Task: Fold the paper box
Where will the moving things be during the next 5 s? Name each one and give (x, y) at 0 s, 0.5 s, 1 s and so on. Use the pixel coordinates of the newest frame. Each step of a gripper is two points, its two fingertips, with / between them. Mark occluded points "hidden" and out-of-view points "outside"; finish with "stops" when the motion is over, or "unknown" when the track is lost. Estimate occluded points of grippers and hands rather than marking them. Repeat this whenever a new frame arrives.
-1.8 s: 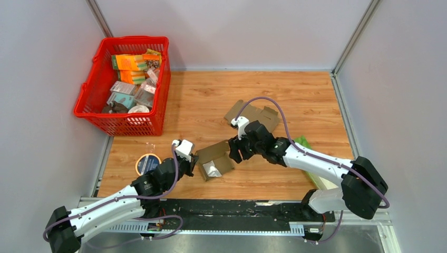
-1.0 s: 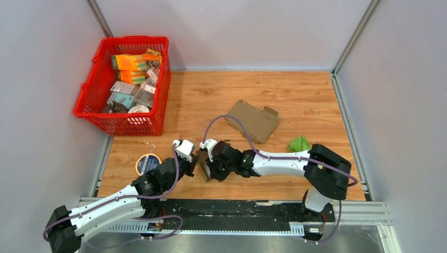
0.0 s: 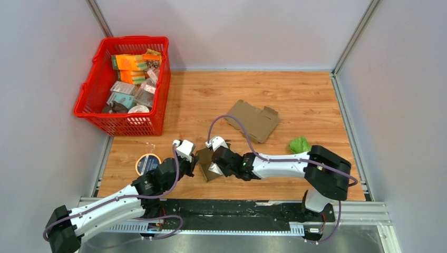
small white plastic packet: (218, 168) (219, 168) (220, 168) (219, 168) (217, 168) (214, 165) (212, 161) (212, 165) (212, 167) (215, 163) (216, 160)
robot's left gripper: (198, 157)/(198, 157) (198, 157)/(198, 157) (198, 157)/(198, 157) (198, 157)/(198, 157) (195, 155)/(195, 155) (196, 147)/(196, 147) (195, 143)/(195, 143) (196, 146)/(196, 146) stops
robot's right gripper: (224, 165)/(224, 165) (228, 151)/(237, 142) (227, 151)/(234, 142) (227, 145)/(228, 143) (226, 144)/(227, 144) (227, 141)/(227, 141) (227, 143)/(227, 143) (226, 150)/(226, 150) (227, 156)/(227, 156) (229, 163)/(234, 164) (234, 161)/(251, 160)

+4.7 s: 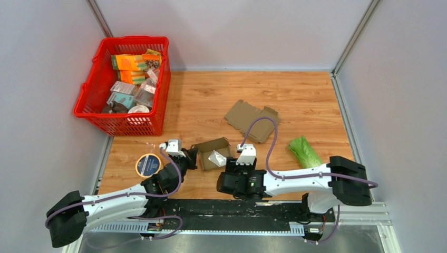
small brown paper box: (213, 154) (210, 156) (210, 156) (210, 155) (210, 154) (210, 156) (210, 158) (212, 160) stops
small white plastic packet: (218, 159) (214, 161) (214, 161) (214, 160) (214, 158) (213, 161) (212, 162) (213, 163) (215, 167) stops
robot's left gripper: (196, 147)/(196, 147) (194, 148)/(194, 148) (194, 149)/(194, 149) (193, 149)/(193, 149) (194, 148)/(194, 148) (195, 147)/(195, 147) (195, 148)/(195, 148) (197, 153)/(197, 153) (198, 158)/(198, 158) stops
robot's right gripper: (229, 166)/(243, 167) (233, 152)/(248, 147) (222, 150)/(231, 141) (223, 145)/(225, 143) (222, 142)/(222, 142) (225, 147)/(225, 147) (225, 149)/(225, 149) (226, 153)/(226, 153) (227, 160)/(231, 160) (232, 182)/(249, 176) (223, 157)/(236, 162)

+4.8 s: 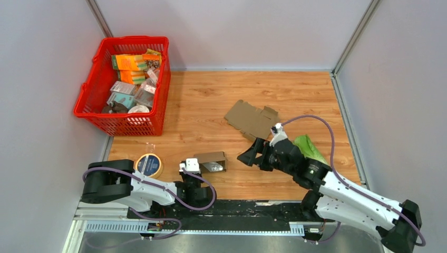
small brown paper box: (211, 162) (213, 161) (212, 157) (211, 153) (211, 150) (212, 149) (211, 149) (210, 149) (210, 149) (211, 154) (217, 165)
small white plastic packet: (213, 166) (215, 166) hidden hidden hidden (214, 152) (214, 152) (213, 152) (213, 152) (213, 155) (219, 166)
robot's left gripper: (195, 160)/(195, 160) (199, 161)/(199, 161) (200, 162)/(200, 162) (207, 171)/(211, 172) (208, 165)/(209, 165) (212, 147)/(213, 148) (215, 150)/(219, 152) (204, 127)/(205, 127) (205, 132)/(205, 132) (209, 139)/(209, 139) (214, 152)/(214, 152)
robot's right gripper: (237, 158)/(251, 162) (216, 159)/(226, 166) (213, 161)/(218, 165) (216, 157)/(221, 160) (219, 156)/(225, 158) (219, 156)/(225, 158) (225, 141)/(236, 141) (234, 132)/(235, 132) (224, 127)/(224, 127) (219, 135)/(219, 135) (222, 142)/(222, 142)

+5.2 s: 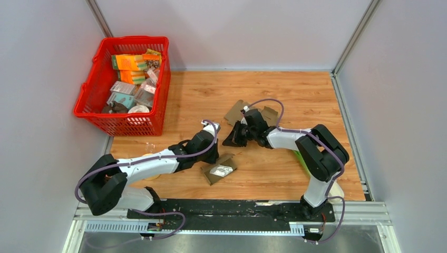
robot's left gripper: (218, 155)/(218, 155) (217, 155)/(218, 155) (217, 155)/(218, 155) (217, 155)/(219, 155) (220, 153)/(223, 154) (226, 170)/(227, 171) (226, 170)/(228, 171) (224, 170)/(227, 172) (206, 169)/(212, 170) (196, 184)/(206, 179) (203, 179)/(211, 171)
robot's right gripper: (223, 143)/(223, 143) (239, 138)/(246, 140) (232, 156)/(243, 162) (223, 155)/(230, 161) (229, 166)/(232, 167) (233, 165)/(238, 168) (222, 151)/(233, 149) (219, 163)/(226, 160) (222, 163)/(227, 162) (225, 161)/(228, 161) (227, 160)/(229, 160)

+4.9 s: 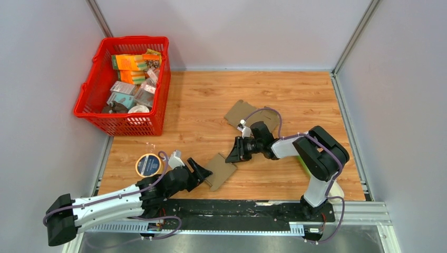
small brown paper box: (219, 172) (219, 171) (221, 167) (211, 167) (211, 168) (214, 169) (218, 171) (219, 172) (218, 175) (218, 178) (209, 176)
robot's left gripper: (203, 179)/(211, 172) (204, 180)/(212, 171) (209, 171)/(212, 166) (203, 171)/(203, 167) (201, 173)/(202, 169) (200, 174)/(203, 164) (187, 163)/(197, 158) (196, 172)/(203, 168) (204, 179)/(207, 177) (210, 179)/(211, 178) (203, 178)/(204, 176)
robot's right gripper: (227, 160)/(229, 160) (228, 159)/(230, 160) (227, 154)/(238, 155) (219, 190)/(227, 166) (211, 177)/(218, 160) (215, 174)/(219, 166) (227, 183)/(235, 167) (238, 158)/(252, 149) (233, 163)/(237, 161) (216, 178)/(220, 175) (215, 175)/(222, 170)

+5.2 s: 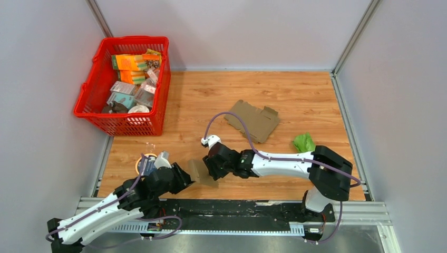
small brown paper box: (203, 173) (195, 180) (195, 181) (197, 181) (200, 182) (202, 183) (203, 182) (204, 181) (205, 179) (204, 177) (203, 176)
robot's left gripper: (192, 181)/(196, 179) (169, 180)/(173, 178) (174, 182)/(185, 176) (178, 185)/(189, 179) (182, 185)/(192, 178) (183, 186)/(193, 178) (185, 186)/(193, 178) (192, 185)/(198, 177) (197, 181)/(199, 177) (197, 182)/(198, 178) (196, 179)/(197, 174)
robot's right gripper: (211, 172)/(218, 167) (206, 175)/(213, 169) (201, 180)/(211, 172) (208, 180)/(212, 178) (213, 177)/(214, 176) (213, 176)/(214, 175) (214, 173)/(215, 173) (215, 173)/(216, 173) (214, 172)/(227, 165) (211, 199)/(218, 175) (201, 186)/(208, 167)

